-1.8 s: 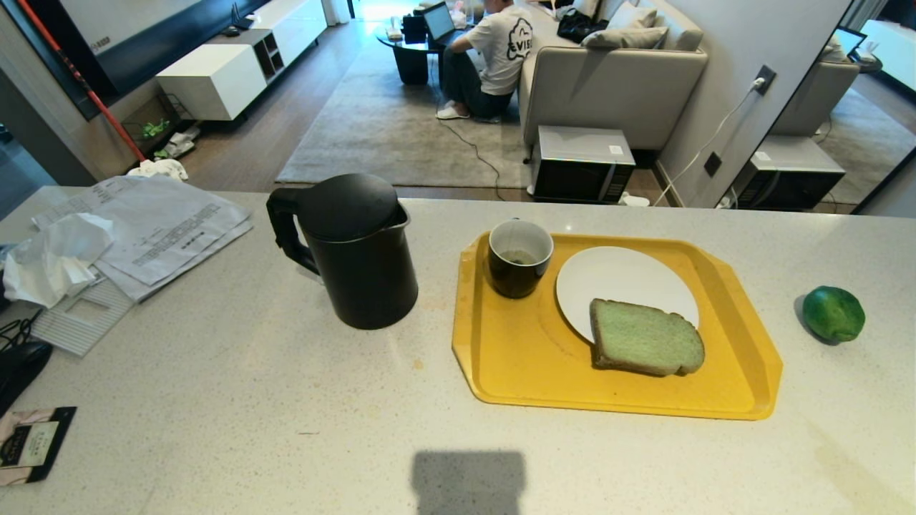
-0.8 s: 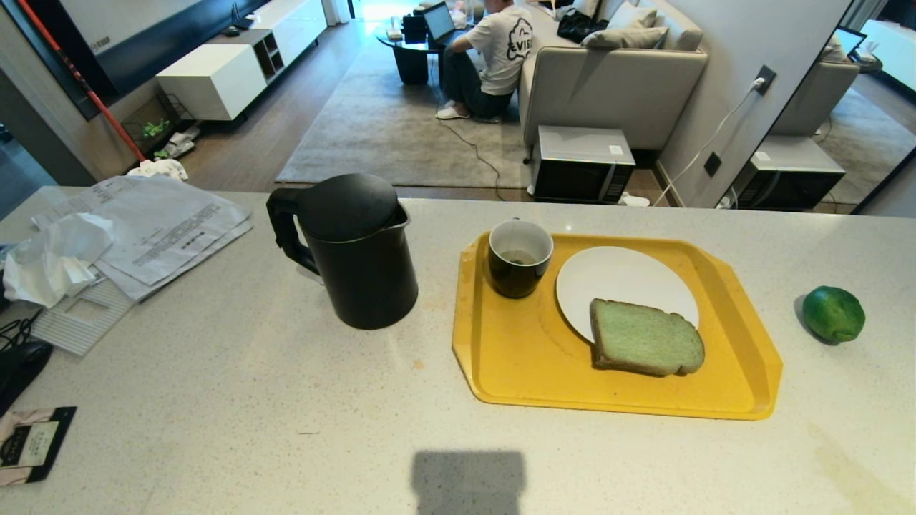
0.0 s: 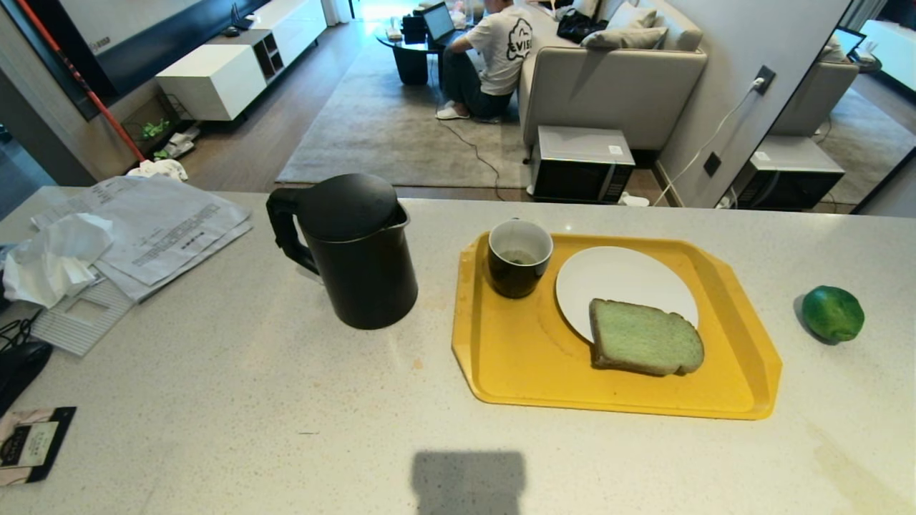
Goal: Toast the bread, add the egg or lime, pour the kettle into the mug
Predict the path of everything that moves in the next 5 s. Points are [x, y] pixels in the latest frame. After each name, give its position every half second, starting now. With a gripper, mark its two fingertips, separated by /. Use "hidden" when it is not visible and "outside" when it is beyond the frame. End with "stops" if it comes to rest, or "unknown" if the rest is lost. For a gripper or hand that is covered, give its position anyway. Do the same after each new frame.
robot's right gripper: outside outside outside [853, 407]/[858, 411] [761, 377]/[807, 421] [702, 352]/[762, 406] [671, 336]/[729, 391] [681, 330]/[728, 387] [682, 335]/[724, 393] [670, 336]/[711, 393] [667, 329]/[706, 386]

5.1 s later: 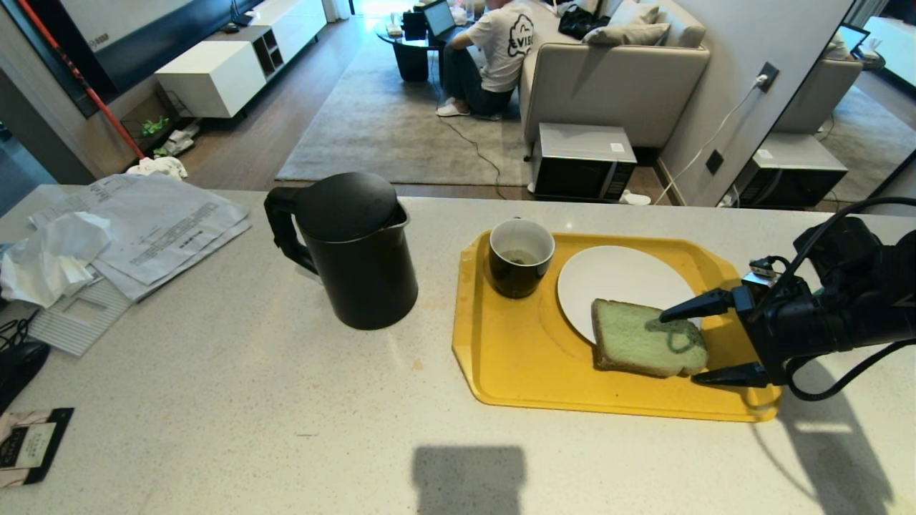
green bread slice: [646, 338] [646, 338] [644, 336] [642, 334] [665, 336] [746, 343] [811, 352] [852, 366] [893, 380] [893, 383] [900, 382]
robot's right gripper: [666, 323]/[704, 380] [664, 319]/[701, 377] [662, 316]/[698, 373] [672, 333]/[690, 363] [699, 347]/[700, 349] [752, 322]/[754, 324] outside outside outside stops

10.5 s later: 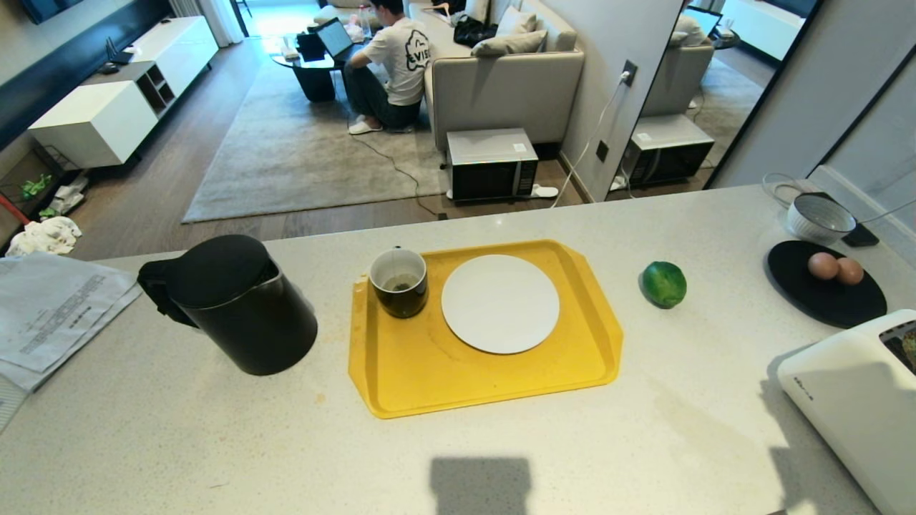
green bread slice: hidden hidden hidden hidden hidden [786, 190] [756, 199] [713, 211] [702, 224] [693, 240] [666, 247]
robot's right gripper: outside outside outside outside outside [890, 197]/[893, 195] [786, 188]/[788, 187] [759, 206]/[760, 205] [744, 221]/[746, 220] [734, 242]/[735, 240] [724, 252]/[733, 244]

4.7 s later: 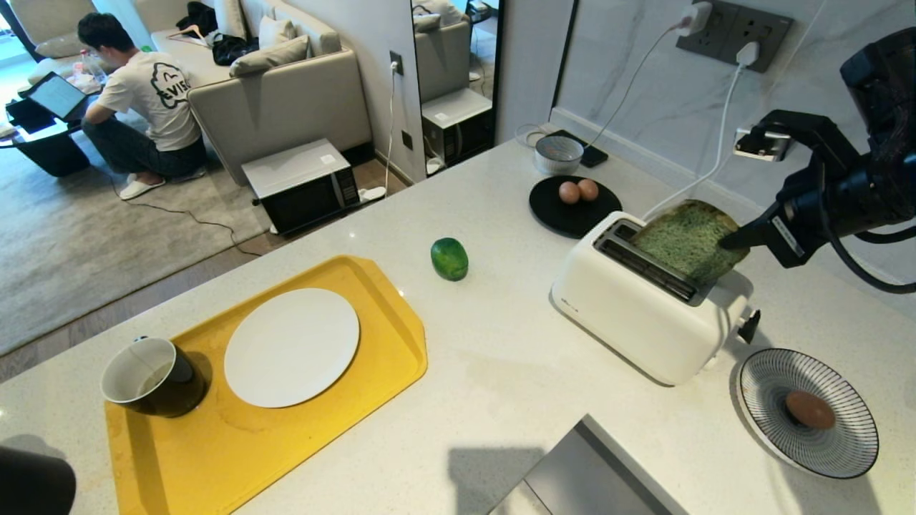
green bread slice: [688, 248] [656, 247] [663, 252] [663, 252] [663, 252] [663, 252] [663, 252] [663, 252] [663, 253] [659, 259] [655, 267]
black toaster lever: [749, 326] [749, 326] [749, 326] [749, 326] [749, 326] [749, 326] [749, 326] [749, 326] [747, 328] [738, 335] [729, 342]
robot's right gripper: [729, 246]/[730, 245] [718, 258]/[741, 237] [751, 259]/[803, 233] [888, 370]/outside outside [831, 337]/[832, 336] [789, 326]/[790, 325] [772, 328]/[773, 327] [757, 329]/[758, 328] [747, 333]/[748, 333] [731, 333]/[732, 332]

